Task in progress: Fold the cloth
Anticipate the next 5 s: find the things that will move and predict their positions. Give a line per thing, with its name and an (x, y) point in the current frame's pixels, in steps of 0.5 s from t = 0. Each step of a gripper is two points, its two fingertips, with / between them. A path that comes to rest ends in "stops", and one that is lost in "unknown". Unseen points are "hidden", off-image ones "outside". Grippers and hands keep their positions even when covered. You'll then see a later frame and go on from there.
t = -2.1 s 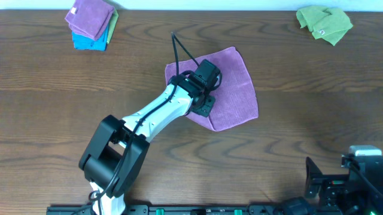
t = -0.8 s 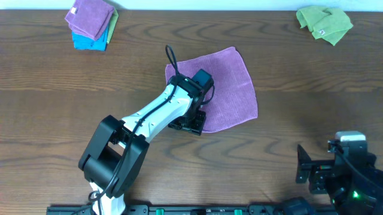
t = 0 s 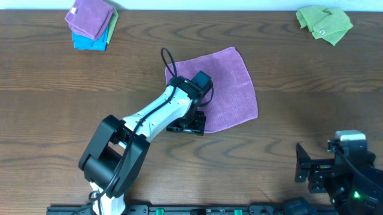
purple cloth: (212, 90) (212, 90) (209, 91) (205, 91) (200, 92) stops
left gripper: (183, 117)/(186, 118) (183, 117)/(186, 116) (177, 116)/(180, 115) (168, 114)/(171, 113) (159, 111)/(162, 110) (155, 114)/(165, 110) (147, 106)/(156, 108) (135, 100)/(138, 112) (125, 107)/(128, 117) (114, 105)/(117, 113) (111, 105)/(114, 111)
right gripper: (297, 144)/(299, 148) (297, 144)/(299, 148) (297, 143)/(299, 147) (297, 142)/(298, 146) (290, 140)/(292, 143) (275, 135)/(277, 138) (263, 130)/(265, 134) (238, 132)/(243, 137) (218, 136)/(235, 123) (220, 136)/(237, 115) (220, 133)/(232, 118)

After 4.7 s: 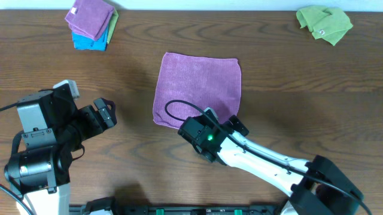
left gripper: (111, 105)/(114, 111) (111, 105)/(114, 111) (111, 105)/(114, 111) (112, 103)/(115, 109) (111, 102)/(114, 108) (111, 102)/(114, 108) (112, 100)/(115, 107) (118, 97)/(121, 103) (132, 95)/(134, 102) (158, 106)/(158, 112) (164, 111)/(159, 117)
right gripper: (220, 136)/(234, 118) (220, 132)/(232, 118) (224, 124)/(230, 115) (236, 114)/(241, 109) (238, 114)/(243, 110) (241, 118)/(251, 110) (248, 121)/(261, 110) (250, 110)/(263, 114) (255, 100)/(264, 121) (278, 118)/(280, 126) (265, 120)/(271, 129)

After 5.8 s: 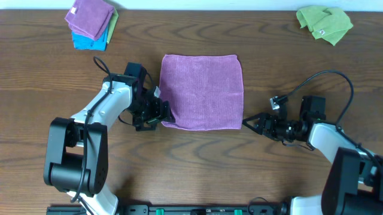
purple cloth: (201, 93) (201, 93) (201, 93) (201, 93) (200, 88) (198, 80) (196, 72) (198, 70) stops
left gripper: (174, 119)/(160, 124) (175, 117)/(163, 123) (172, 118)/(166, 122) (169, 120)/(167, 122) (166, 107)/(164, 109) (160, 85)/(159, 87) (155, 62)/(154, 65) (159, 57)/(158, 61) (162, 61)/(161, 65) (168, 59)/(160, 67) (164, 52)/(160, 60)
right gripper: (242, 121)/(256, 132) (240, 120)/(254, 131) (235, 121)/(244, 129) (235, 123)/(239, 126) (235, 111)/(238, 113) (234, 89)/(236, 92) (232, 68)/(234, 71) (233, 63)/(235, 66) (234, 68)/(237, 71) (229, 67)/(241, 74) (236, 60)/(241, 70)

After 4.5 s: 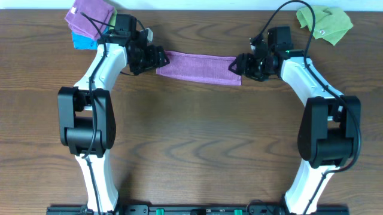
left gripper: (169, 59)/(160, 67) (164, 52)/(160, 61) (165, 55)/(163, 64) (169, 61)/(166, 69) (167, 66)/(165, 74) (166, 71)/(164, 78) stops
right gripper: (229, 67)/(241, 75) (236, 61)/(241, 70) (236, 63)/(240, 72) (234, 68)/(239, 77) (234, 69)/(239, 79) (233, 70)/(239, 80) (237, 60)/(243, 69) (243, 65)/(256, 75) (240, 66)/(252, 76) (233, 69)/(244, 80) (226, 69)/(236, 78)

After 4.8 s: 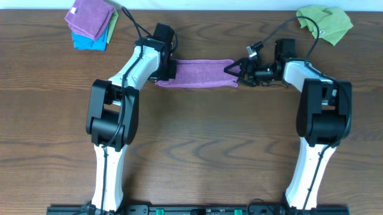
purple cloth: (197, 73) (197, 70) (197, 68) (202, 71) (207, 75) (216, 77) (211, 78) (206, 78) (200, 78) (190, 83) (187, 84)
left gripper: (166, 72)/(164, 78) (166, 72)/(164, 78) (167, 71)/(165, 78) (172, 70)/(169, 79) (177, 69)/(174, 79) (177, 56)/(174, 66) (141, 36)/(141, 44) (123, 30)/(123, 37) (123, 29)/(123, 34) (127, 25)/(128, 29) (126, 17)/(126, 21)
right gripper: (224, 70)/(237, 81) (228, 69)/(234, 72) (224, 58)/(228, 61) (229, 63)/(233, 65) (235, 68)/(238, 70) (241, 71)/(244, 73) (225, 72)/(228, 73) (208, 75)/(211, 75) (197, 77)/(200, 77) (185, 83)/(188, 82) (183, 84)/(186, 84)

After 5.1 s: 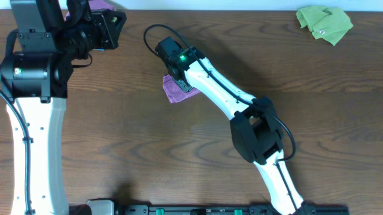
purple cloth: (187, 84) (192, 83) (208, 79) (217, 75) (211, 75) stops
left gripper: (125, 16)/(126, 19) (124, 14)/(124, 18) (124, 14)/(124, 18) (124, 14)/(124, 18) (124, 14)/(124, 18) (123, 14)/(123, 18) (118, 17)/(118, 23) (127, 31)/(127, 39) (163, 57)/(162, 65) (183, 68)/(178, 77) (191, 70)/(180, 79)
right gripper: (183, 84)/(186, 84) (193, 79)/(196, 79) (215, 71)/(218, 70) (215, 70)/(218, 69) (193, 77)/(197, 76) (190, 82)/(197, 78) (197, 78)/(209, 71) (226, 77)/(238, 76) (258, 108)/(263, 119) (269, 122)/(271, 137) (266, 126)/(269, 138)

